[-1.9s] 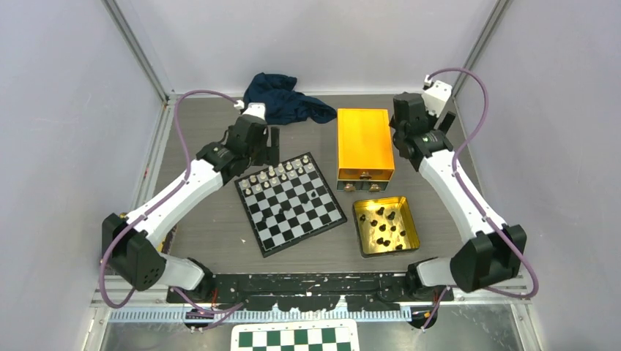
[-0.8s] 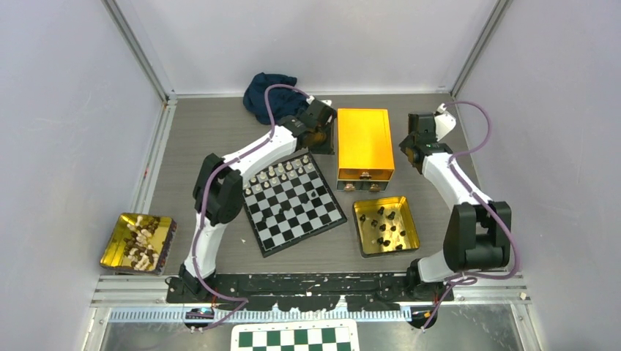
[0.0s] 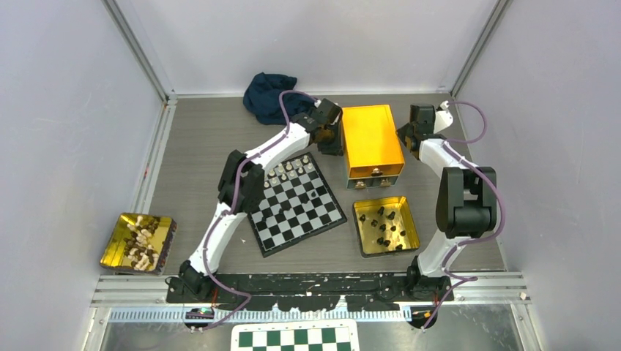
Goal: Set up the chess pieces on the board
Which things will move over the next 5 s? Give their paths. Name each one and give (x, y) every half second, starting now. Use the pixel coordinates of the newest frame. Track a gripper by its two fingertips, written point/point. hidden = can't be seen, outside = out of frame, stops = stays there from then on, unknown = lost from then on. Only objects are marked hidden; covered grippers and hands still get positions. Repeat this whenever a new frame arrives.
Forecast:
orange drawer box: (373, 146) (386, 139) (401, 137) (400, 137) (405, 136) (414, 135) (436, 129) (448, 128) stops
left gripper: (333, 154)/(343, 154) (345, 151)/(355, 150) (364, 147)/(374, 145) (336, 132)/(351, 132) (290, 165)/(304, 166) (268, 185)/(281, 184) (258, 205)/(267, 197) (247, 221)/(256, 210) (244, 229)/(253, 218) (248, 230)/(258, 218) (255, 227)/(265, 214)
right gripper: (398, 133)/(407, 146) (406, 116)/(413, 130) (404, 93)/(415, 108) (370, 107)/(384, 115) (364, 143)/(378, 148) (361, 149)/(375, 152) (383, 137)/(396, 142) (386, 131)/(399, 135) (361, 142)/(375, 143) (341, 160)/(354, 160) (334, 173)/(347, 171)

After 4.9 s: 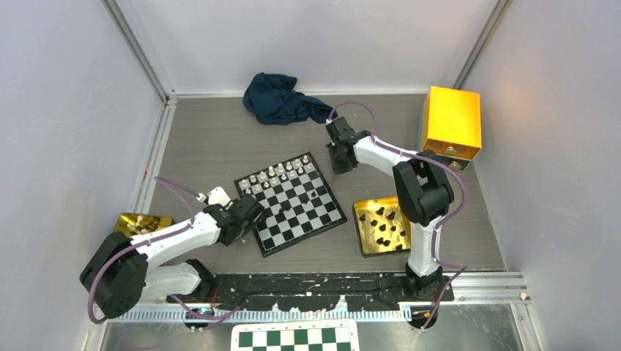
black and white chessboard: (290, 204) (291, 203) (294, 201) (296, 196) (297, 190) (296, 183) (295, 178) stops
black pawn: (313, 194) (315, 193) (317, 190) (319, 185) (319, 180) (318, 174) (317, 168) stops
black pawn: (306, 202) (307, 201) (310, 198) (312, 192) (312, 187) (311, 181) (310, 176) stops
black pawn: (281, 210) (283, 210) (287, 208) (289, 204) (289, 196) (288, 188) (287, 184) stops
left gripper: (255, 228)/(265, 214) (258, 223)/(268, 209) (263, 214)/(272, 201) (266, 202)/(275, 190) (263, 189)/(272, 177) (260, 179)/(269, 166) (258, 174)/(267, 161) (255, 175)/(264, 162) (252, 179)/(259, 165) (236, 194)/(247, 181) (229, 201)/(241, 191)
right gripper: (335, 173)/(347, 171) (331, 179)/(343, 177) (328, 178)/(341, 176) (327, 172)/(340, 169) (328, 169)/(341, 166) (328, 163)/(340, 160) (326, 158)/(339, 155) (327, 157)/(340, 154) (329, 156)/(341, 154) (325, 149)/(340, 149) (322, 154)/(336, 155)

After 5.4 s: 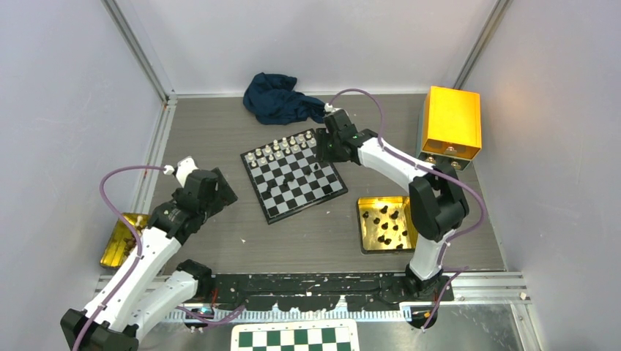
black pawn: (315, 166) (315, 166) (315, 166) (315, 166) (315, 166) (321, 167) (328, 172) (331, 177) stops
right gripper: (319, 162)/(333, 162) (314, 164)/(325, 164) (312, 164)/(322, 164) (313, 165)/(320, 164) (313, 166)/(319, 165) (319, 167)/(325, 166) (325, 172)/(331, 171) (328, 177)/(334, 176) stops

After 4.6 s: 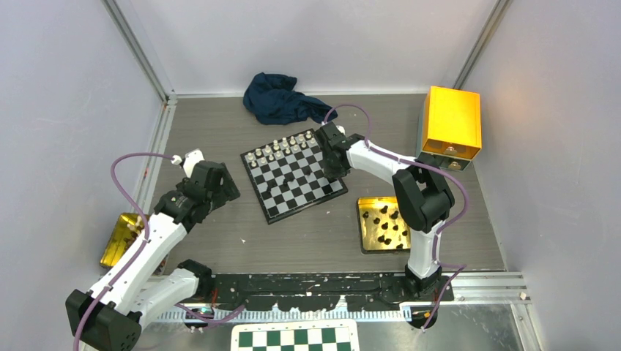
black pawn: (309, 174) (309, 174) (309, 174) (309, 174) (309, 174) (309, 174) (311, 174) (317, 176) (320, 178) stops
right gripper: (328, 178)/(335, 177) (327, 176)/(337, 175) (313, 161)/(324, 160) (305, 168)/(315, 166) (304, 173)/(313, 171) (305, 173)/(312, 172) (308, 173)/(314, 172) (314, 175)/(320, 174) (317, 178)/(322, 177) stops

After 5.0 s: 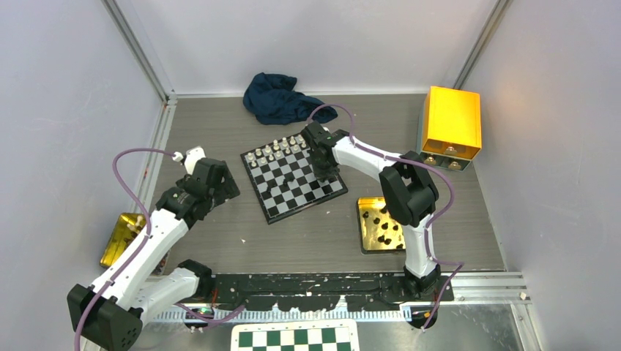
right gripper: (319, 180)/(325, 179) (319, 180)/(325, 179) (319, 181)/(326, 180) (318, 182)/(327, 181) (316, 176)/(325, 175) (305, 162)/(315, 160) (288, 174)/(298, 172) (287, 175)/(297, 174) (286, 177)/(296, 175) stops

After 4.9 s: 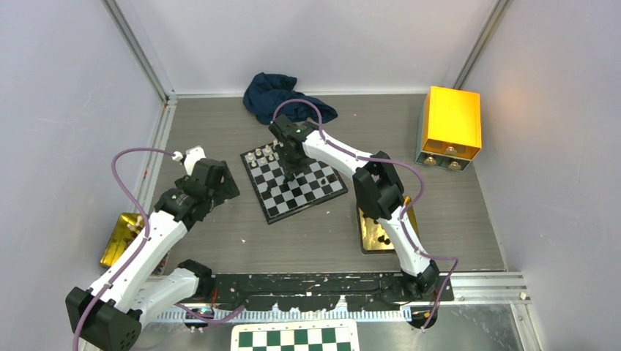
black pawn: (286, 181) (286, 181) (290, 180) (301, 179) (311, 181) (313, 182) stops
right gripper: (285, 179)/(293, 177) (286, 179)/(292, 178) (288, 179)/(294, 178) (298, 178)/(304, 177) (308, 180)/(313, 179) stops

